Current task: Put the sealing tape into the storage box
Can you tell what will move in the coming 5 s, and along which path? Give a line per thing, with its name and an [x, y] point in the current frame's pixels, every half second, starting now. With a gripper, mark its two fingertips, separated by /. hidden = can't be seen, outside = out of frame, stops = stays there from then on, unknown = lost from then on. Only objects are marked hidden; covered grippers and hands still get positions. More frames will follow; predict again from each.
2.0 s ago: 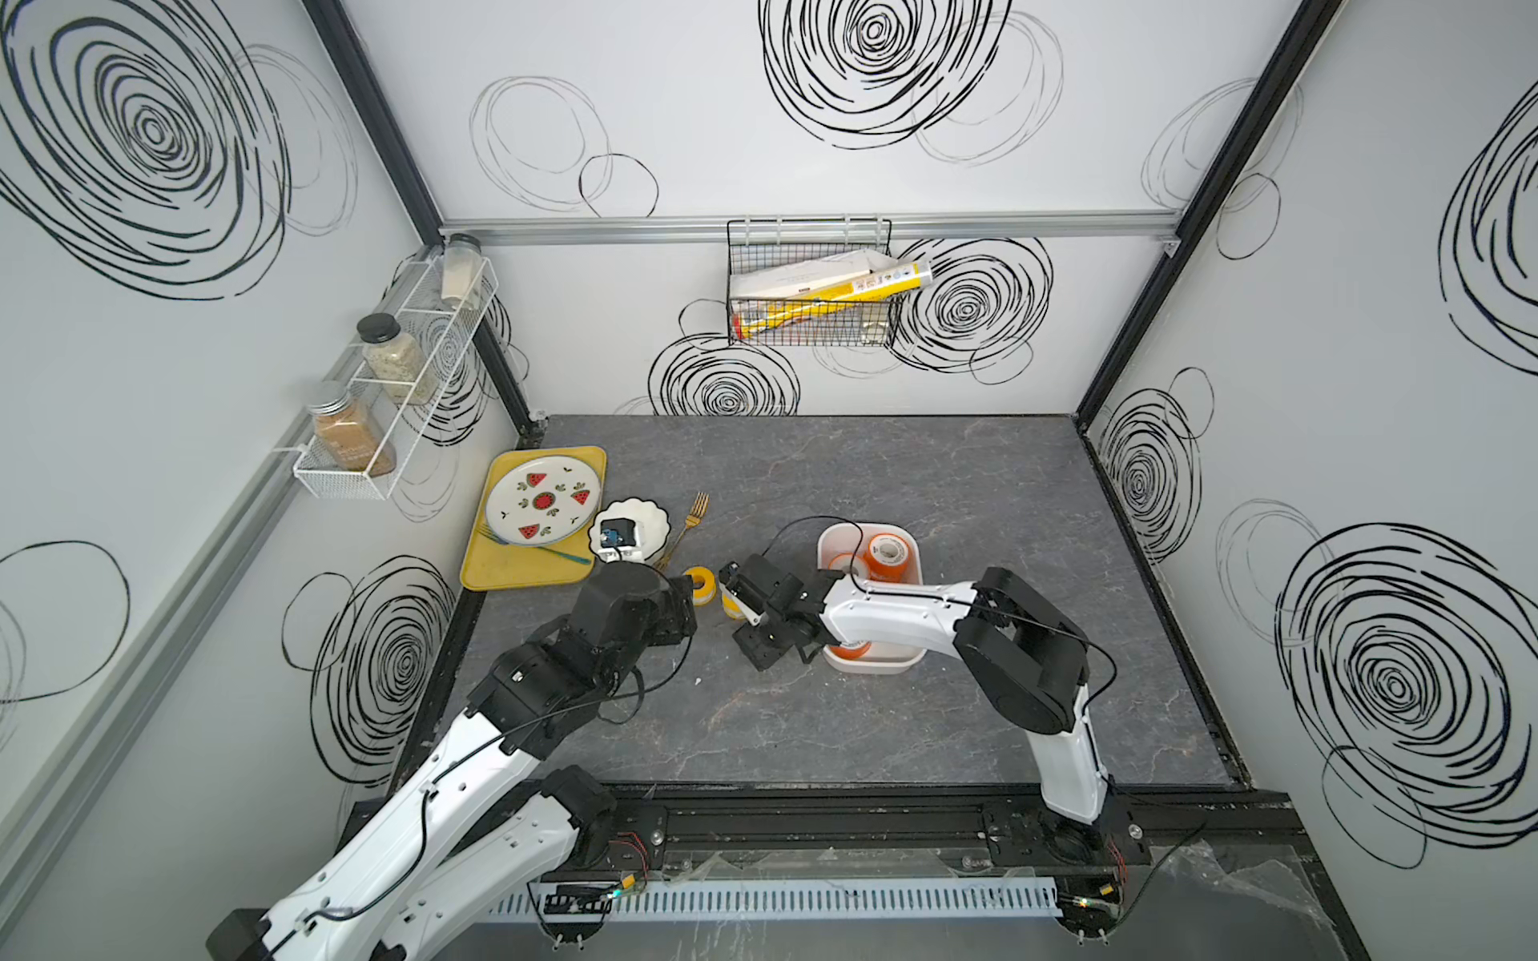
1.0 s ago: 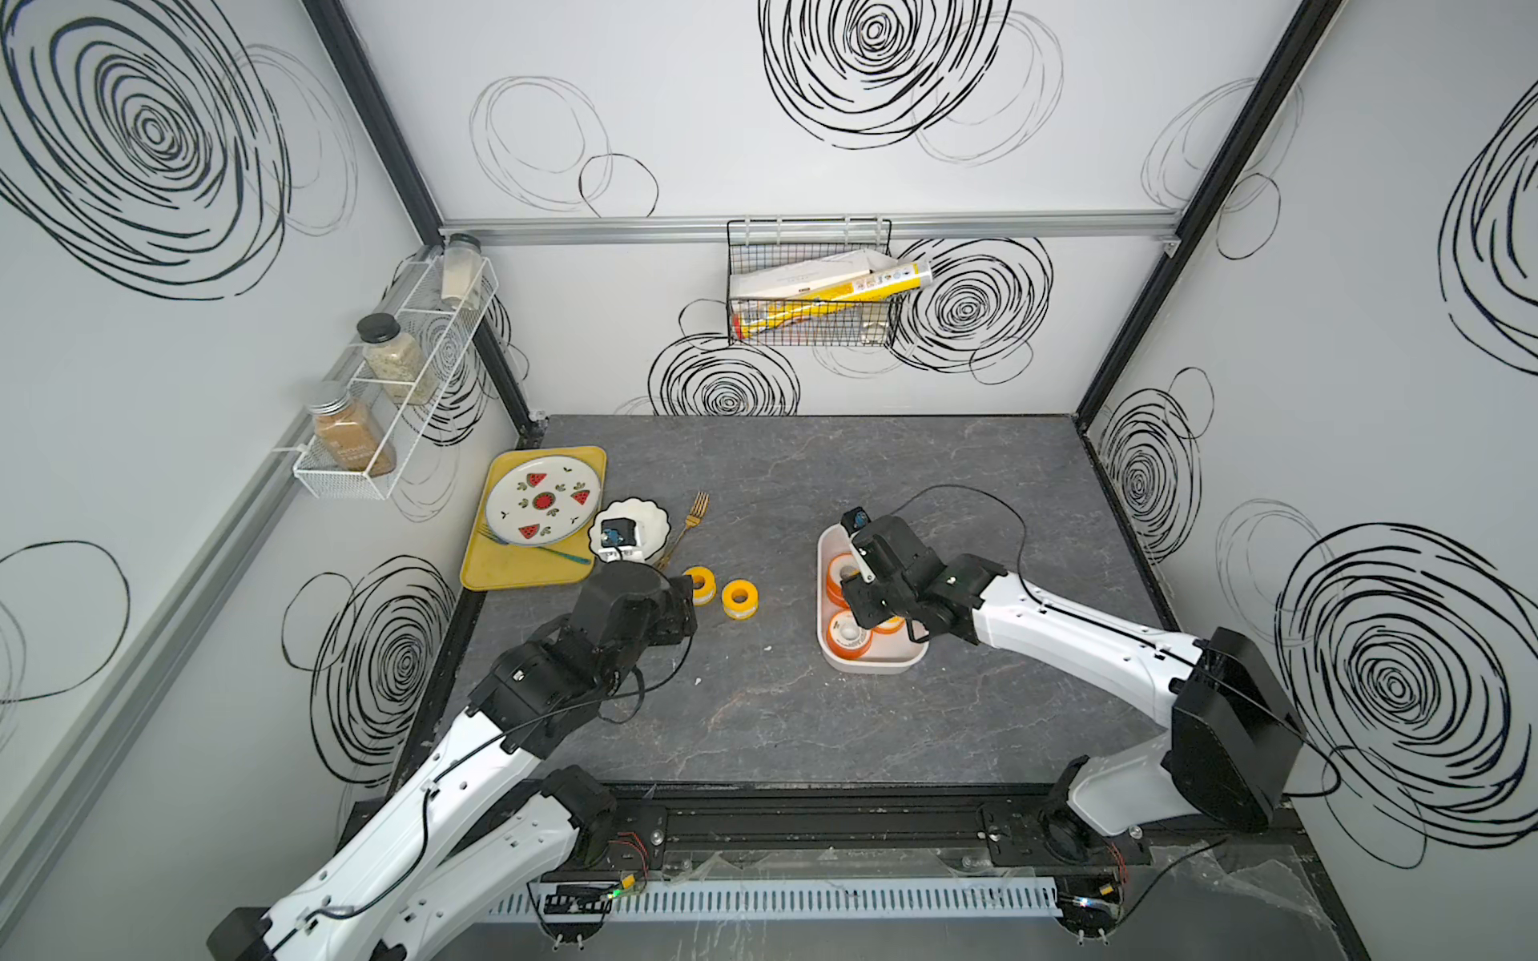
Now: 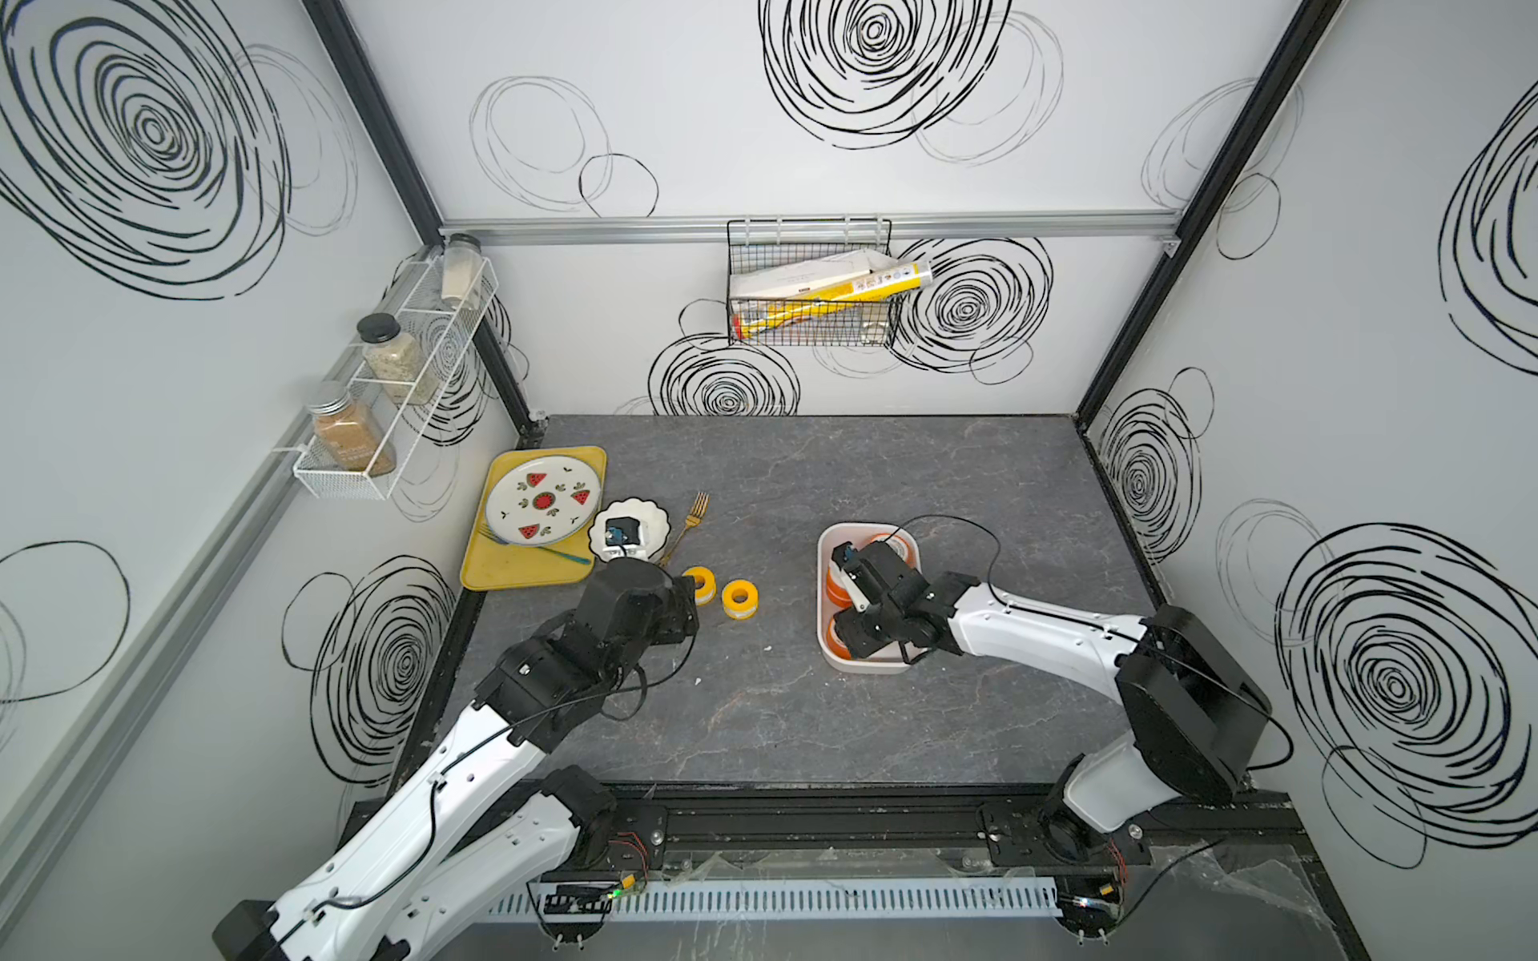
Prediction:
robot's left gripper: [638, 586]/[692, 582] [638, 587]/[692, 582] [638, 587]/[692, 582] [639, 587]/[693, 582] [645, 590]/[700, 584] [693, 609]/[744, 603] [712, 612]/[765, 606] [725, 602]/[772, 599] [731, 593]/[767, 591] [734, 587]/[766, 586] [784, 544]/[818, 544]
robot's right gripper: [838, 631]/[867, 616] [834, 635]/[869, 616] [844, 613]/[880, 595] [913, 588]/[964, 581] [951, 591]/[1006, 597] stops

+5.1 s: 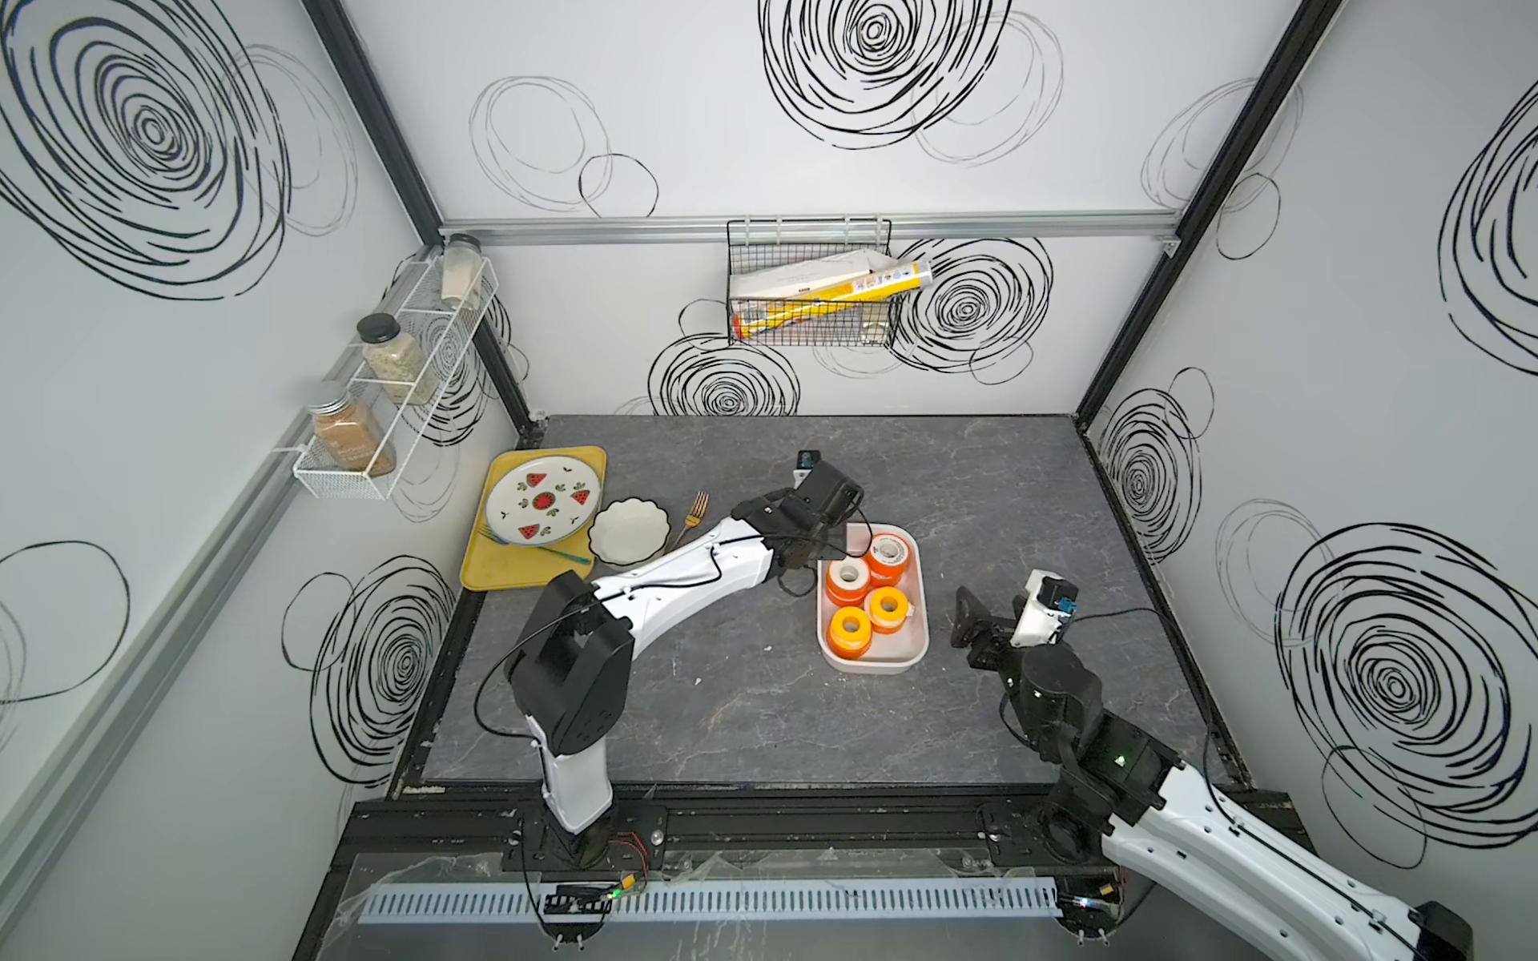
robot's left gripper: [803, 531]/[837, 532] [858, 536]/[891, 540] [880, 526]/[912, 531] [876, 532]/[915, 540] [873, 532]/[915, 539] [837, 495]/[886, 501] [717, 536]/[770, 537] [631, 576]/[689, 571] stops
robot's right gripper: [959, 590]/[1012, 599] [961, 591]/[1014, 600] [960, 591]/[1014, 600] [960, 591]/[1014, 600] [960, 591]/[1014, 600] [962, 590]/[1015, 599] [962, 590]/[1016, 600] [926, 594]/[982, 594] [790, 577]/[835, 554] [711, 603]/[748, 570] [691, 605]/[723, 573]

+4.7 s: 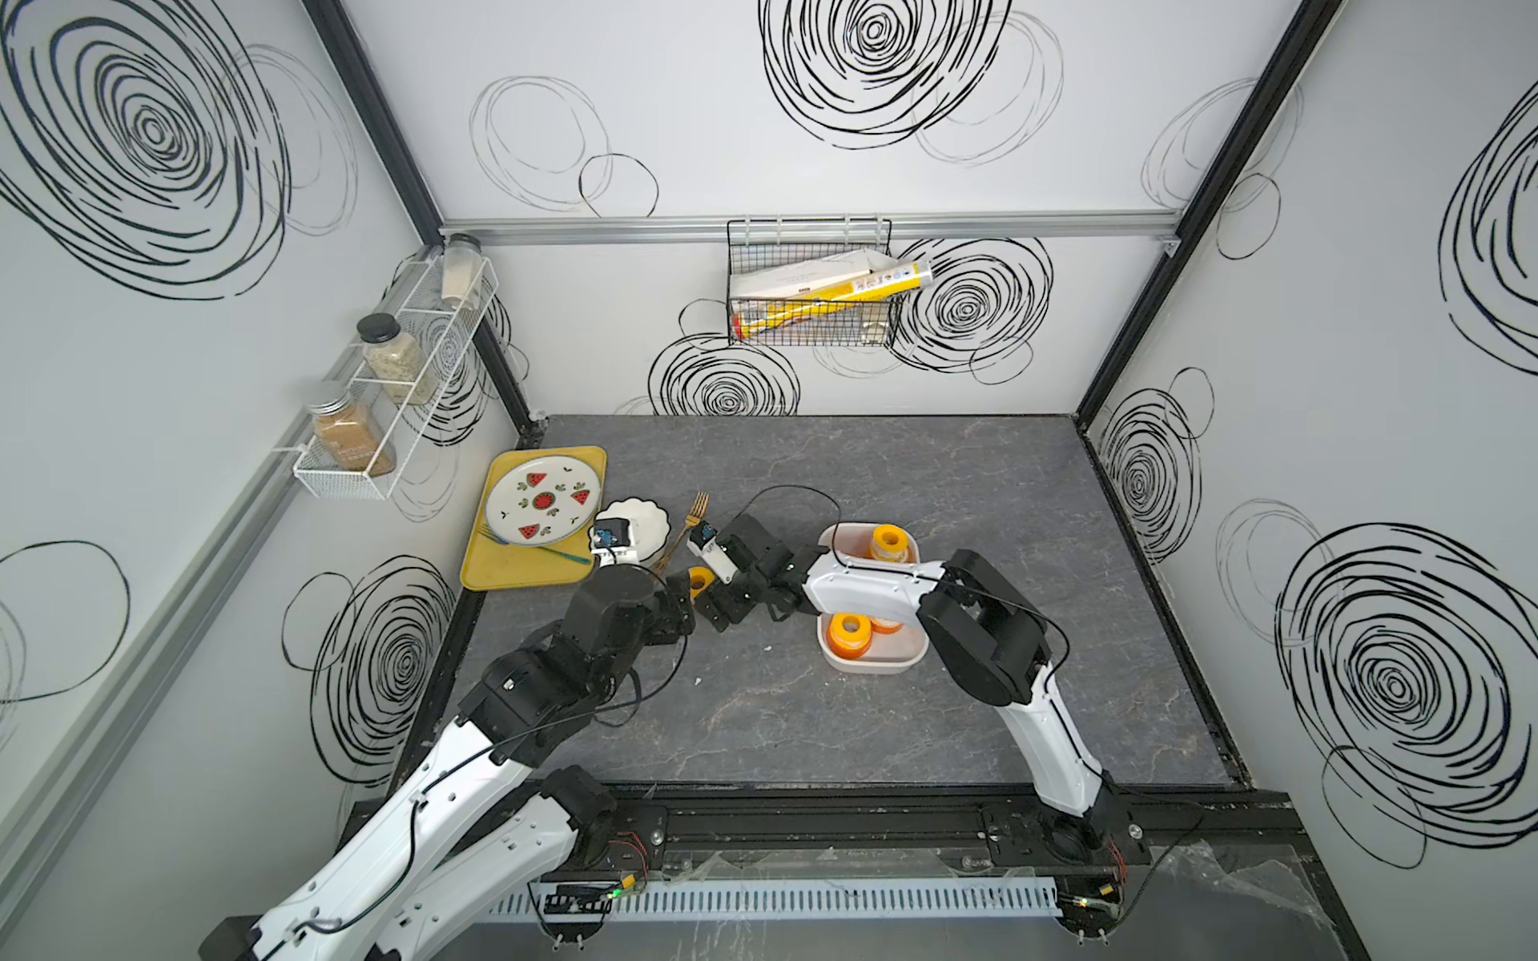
robot's right gripper: [698, 606]/[732, 572] [687, 602]/[717, 571] [682, 594]/[707, 568] [694, 599]/[715, 578] [717, 584]/[739, 565] [801, 550]/[827, 535] [837, 548]/[865, 536] [847, 552]/[875, 541] [843, 565]/[870, 554] stops

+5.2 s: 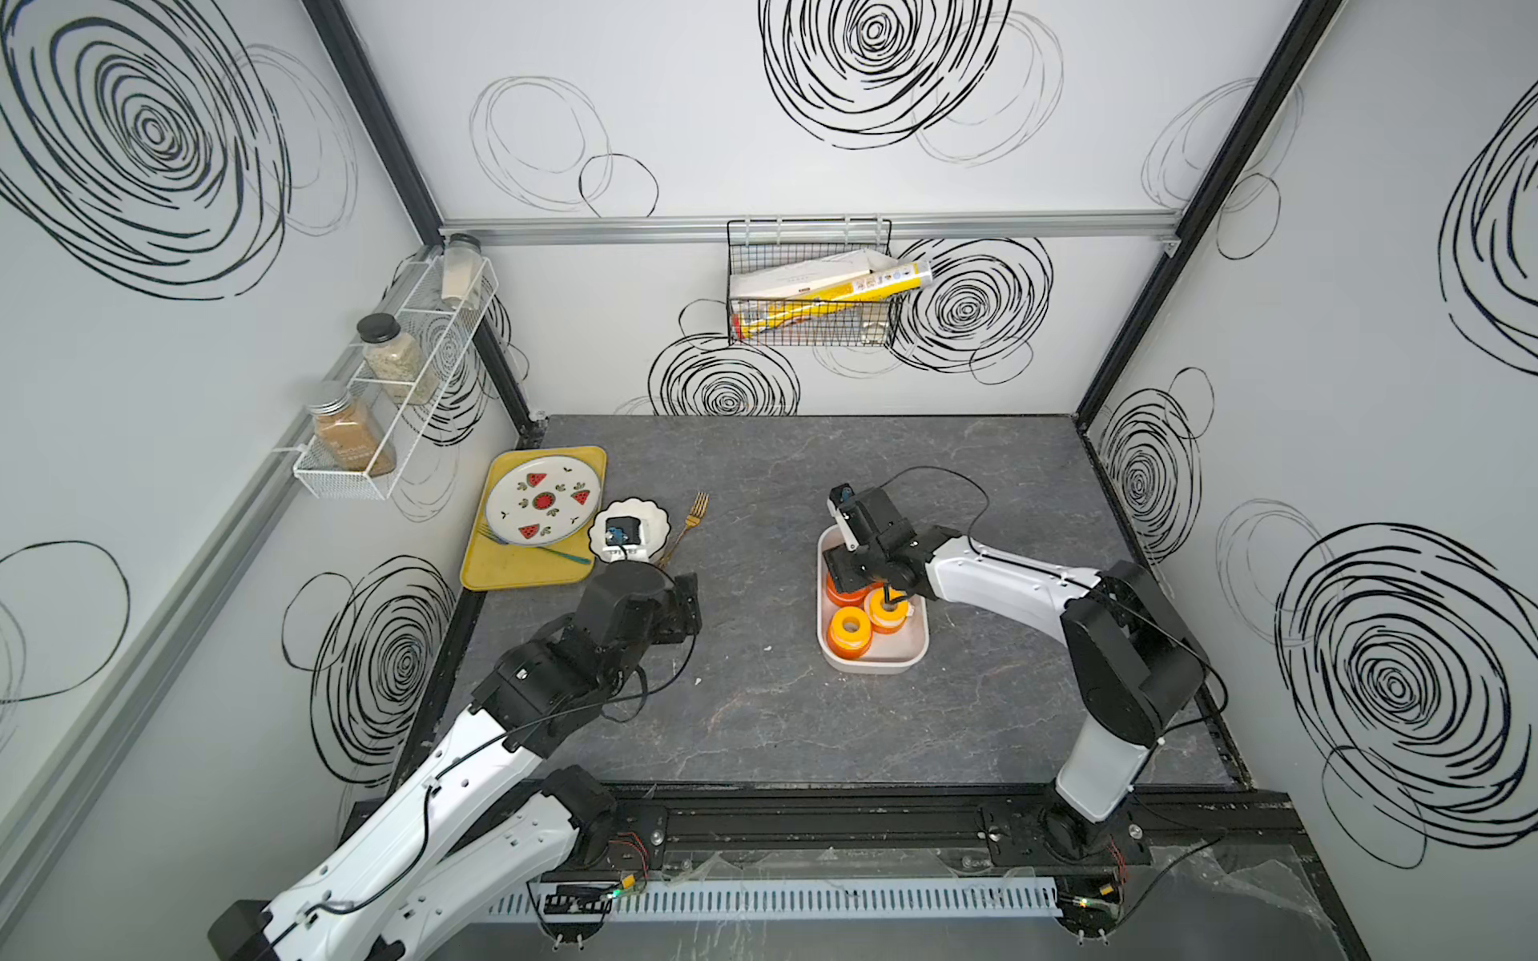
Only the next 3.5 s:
robot's left gripper: [637, 583]/[695, 578] [638, 583]/[695, 579] [636, 582]/[694, 578] [634, 560]/[698, 550] [586, 576]/[646, 562] [588, 552]/[643, 543] stops
robot's right gripper: [831, 563]/[865, 549] [833, 545]/[867, 532] [880, 580]/[913, 571] [966, 575]/[1031, 583] [1015, 566]/[1083, 586] [1028, 553]/[1092, 576] [1014, 540]/[1077, 554] [1010, 542]/[1073, 555]

